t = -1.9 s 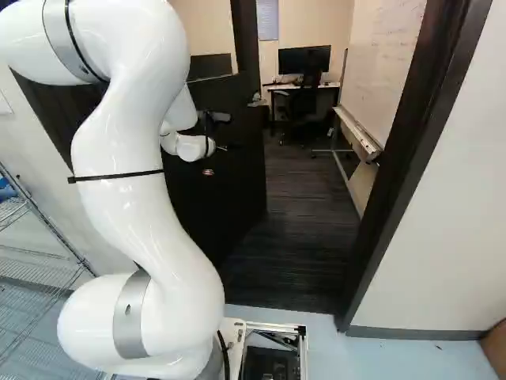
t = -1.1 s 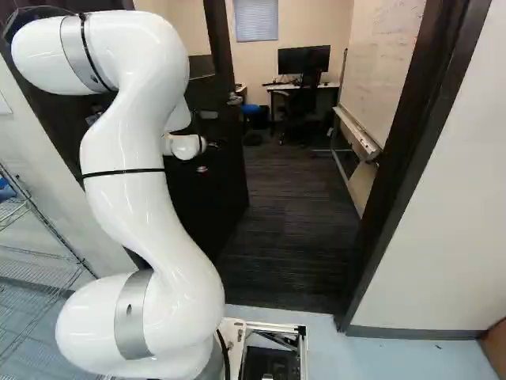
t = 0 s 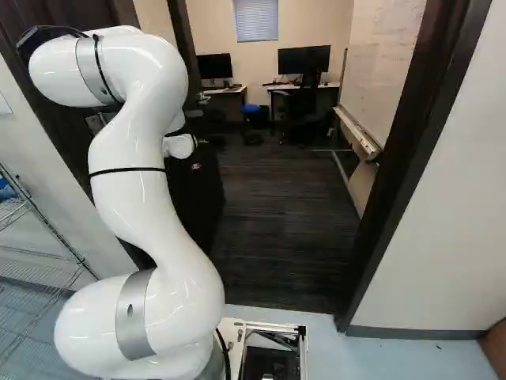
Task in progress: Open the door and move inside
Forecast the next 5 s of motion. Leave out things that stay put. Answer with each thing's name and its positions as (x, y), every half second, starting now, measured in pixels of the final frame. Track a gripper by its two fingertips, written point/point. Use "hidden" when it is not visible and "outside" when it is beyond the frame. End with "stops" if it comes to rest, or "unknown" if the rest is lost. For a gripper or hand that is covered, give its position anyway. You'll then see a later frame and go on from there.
black two-finger gripper: (212, 139)/(177, 139) (209, 139)/(174, 139) (215, 139)/(179, 139) (221, 139)/(184, 139) (229, 139)/(190, 139) (239, 140)/(197, 139) (247, 141)/(202, 140) (253, 143)/(205, 142) (257, 146)/(205, 145) (257, 149)/(202, 148) (256, 152)/(198, 151)

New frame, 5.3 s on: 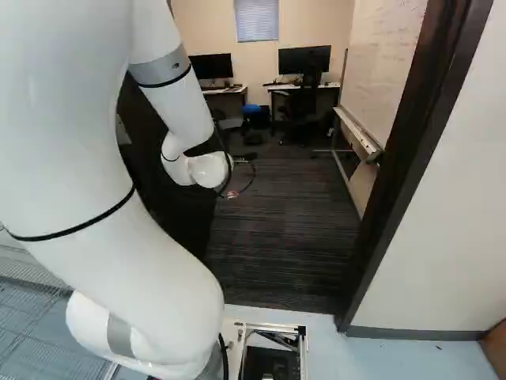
dark wooden door with window: (161, 116) (161, 116) (161, 116) (161, 116) (160, 116) (158, 118) (152, 122) (144, 127) (129, 137) (114, 148) (96, 166)
black two-finger gripper: (256, 155)/(196, 154) (255, 165)/(190, 164) (255, 173)/(187, 172) (255, 180)/(184, 178) stops

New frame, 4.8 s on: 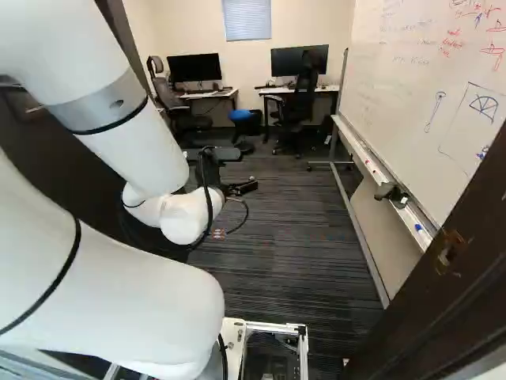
dark wooden door with window: (102, 158) (87, 177) (77, 193) (66, 210) (55, 228) (42, 255) (27, 289) (15, 336) (13, 356) (10, 370) (8, 376)

